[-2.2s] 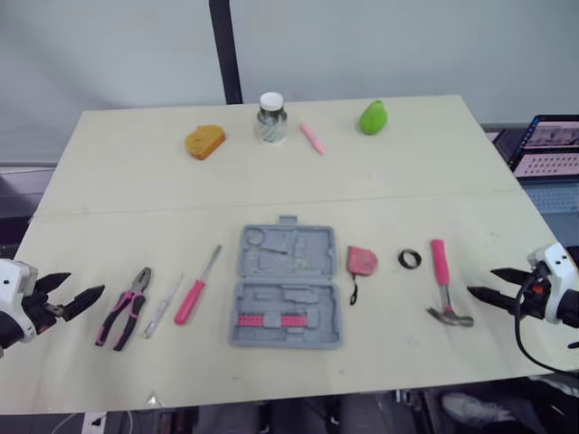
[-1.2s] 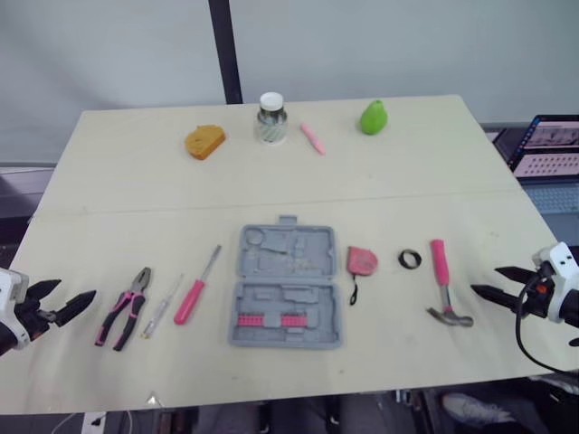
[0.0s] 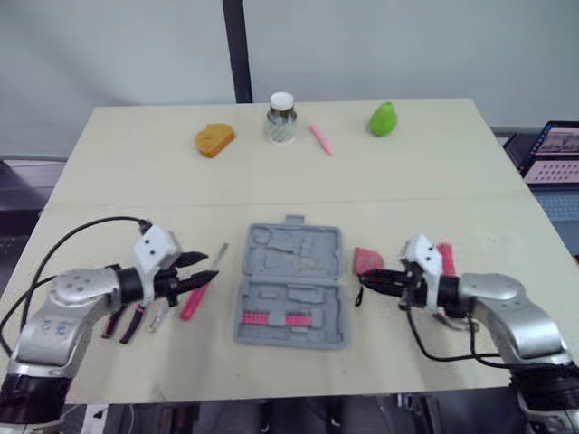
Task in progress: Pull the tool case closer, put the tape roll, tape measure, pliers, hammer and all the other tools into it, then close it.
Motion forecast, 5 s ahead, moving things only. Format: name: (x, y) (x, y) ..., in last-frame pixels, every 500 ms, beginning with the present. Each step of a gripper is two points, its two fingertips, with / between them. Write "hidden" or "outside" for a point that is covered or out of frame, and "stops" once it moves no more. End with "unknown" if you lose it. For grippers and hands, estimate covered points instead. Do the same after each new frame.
grey tool case: (292, 285) (291, 284) (291, 284) (294, 285) (295, 285) (295, 291) (293, 304) (292, 317) (291, 328) (291, 337) (291, 345)
left gripper: (209, 256)/(219, 272) (228, 267)/(217, 298) (246, 276)/(218, 318) (254, 273)/(224, 316) (255, 275)/(225, 316) (254, 282)/(223, 323) (250, 296)/(216, 338) (247, 309)/(210, 354) (245, 321)/(205, 366) (244, 330)/(201, 375) (242, 338)/(198, 384)
right gripper: (363, 274)/(359, 280) (353, 278)/(351, 282) (345, 281)/(344, 283) (342, 279)/(341, 282) (339, 280)/(339, 282) (338, 285)/(337, 287) (337, 296)/(336, 298) (336, 308)/(335, 310) (336, 318)/(335, 320) (336, 325)/(335, 327) (336, 333)/(335, 335)

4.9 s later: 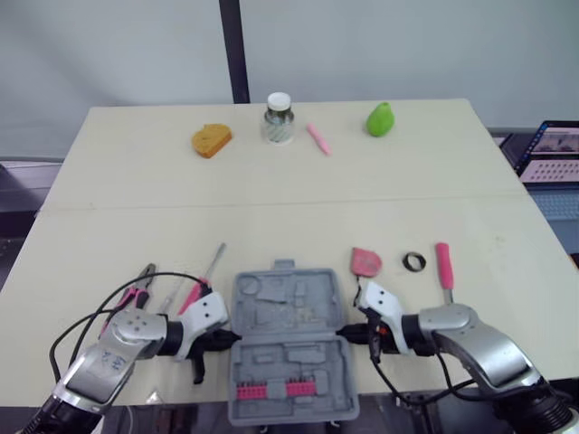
left gripper: (242, 337)/(198, 383) (241, 341)/(196, 387) (241, 343)/(196, 389) (239, 344)/(194, 392) (234, 346)/(190, 394) (180, 295)/(186, 314) (120, 289)/(144, 302) (60, 292)/(96, 302) (207, 261)/(227, 293) (281, 250)/(294, 292) (303, 252)/(315, 295)
right gripper: (337, 332)/(336, 334) (336, 337)/(335, 339) (336, 338)/(335, 340) (338, 339)/(337, 341) (343, 340)/(342, 342) (396, 305)/(394, 307) (447, 284)/(435, 290) (498, 266)/(474, 277) (436, 261)/(424, 281) (410, 260)/(403, 280) (411, 259)/(405, 276)

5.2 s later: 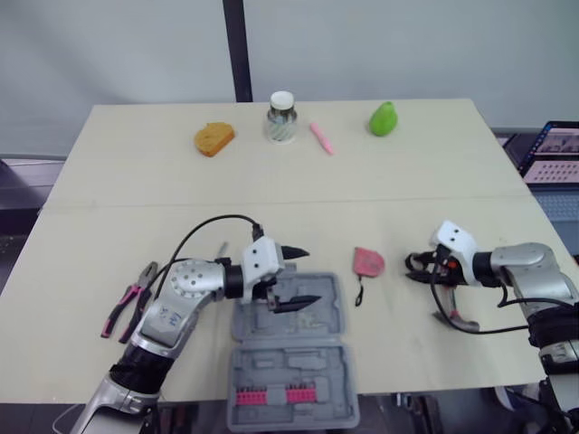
black tape roll: (417, 263) (417, 263) (412, 261) (388, 254) (319, 268) (270, 282) (261, 283) (252, 284) (245, 287) (241, 290) (240, 291)
left gripper: (310, 253)/(322, 297) (314, 254)/(325, 297) (311, 255)/(323, 298) (277, 266)/(292, 307) (231, 297)/(255, 333) (207, 315)/(237, 348) (207, 312)/(237, 344) stops
right gripper: (411, 259)/(405, 275) (411, 261)/(407, 273) (408, 262)/(405, 269) (387, 259)/(385, 262) (320, 274)/(318, 277) (272, 287)/(272, 290) (263, 287)/(263, 291) (253, 287)/(254, 292) (247, 289)/(247, 294) (242, 292)/(243, 297) (240, 293)/(241, 297)

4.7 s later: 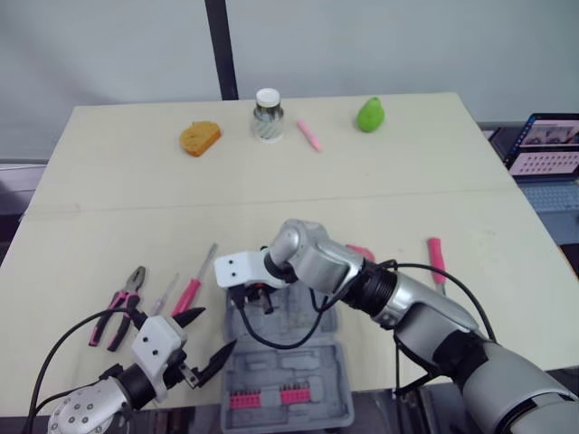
right gripper: (242, 293)/(242, 297) (240, 293)/(241, 297) (238, 289)/(241, 297) (231, 282)/(231, 288) (223, 274)/(222, 279) (223, 281)/(222, 285) (224, 276)/(222, 295) (226, 278)/(224, 298) (227, 281)/(226, 299) (229, 285)/(228, 299) (228, 288)/(228, 300)

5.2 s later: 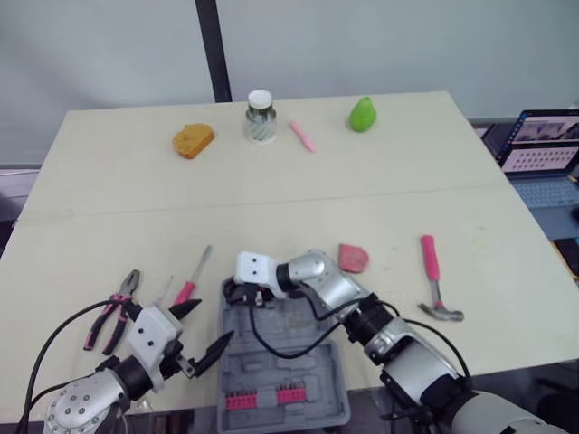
left gripper: (202, 299)/(234, 330) (200, 300)/(233, 330) (199, 300)/(232, 330) (174, 291)/(208, 317) (149, 281)/(184, 304) (124, 271)/(160, 291) (84, 285)/(123, 302) (45, 299)/(86, 314) (111, 291)/(142, 315) (248, 268)/(262, 309) (277, 276)/(287, 323)
right gripper: (228, 289)/(228, 300) (228, 288)/(228, 297) (227, 287)/(227, 293) (269, 270)/(265, 282) (310, 254)/(304, 272) (352, 238)/(342, 261) (413, 247)/(396, 268) (475, 257)/(451, 275) (457, 268)/(428, 283) (385, 280)/(356, 293) (365, 271)/(335, 287)

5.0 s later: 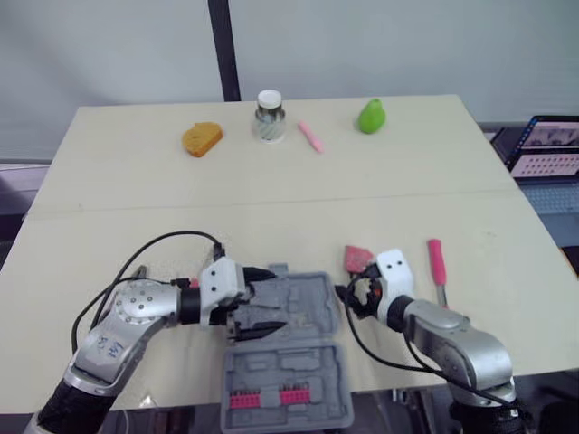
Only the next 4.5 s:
pink tape measure: (359, 260) (358, 260) (358, 260) (359, 282) (361, 315) (362, 329) (363, 333) (365, 335) stops
left gripper: (277, 276)/(287, 323) (282, 272)/(293, 319) (283, 269)/(294, 316) (281, 285)/(289, 333) (278, 306)/(282, 356) (278, 312)/(281, 364) (274, 314)/(280, 366) (272, 318)/(280, 371) (274, 323)/(284, 380) (276, 322)/(286, 379)
right gripper: (365, 271)/(335, 287) (357, 276)/(345, 285) (353, 277)/(347, 282) (360, 302)/(355, 306) (369, 339)/(364, 343) (371, 353)/(365, 358) (379, 327)/(373, 354) (378, 308)/(378, 352) (363, 314)/(377, 358) (358, 314)/(373, 357)

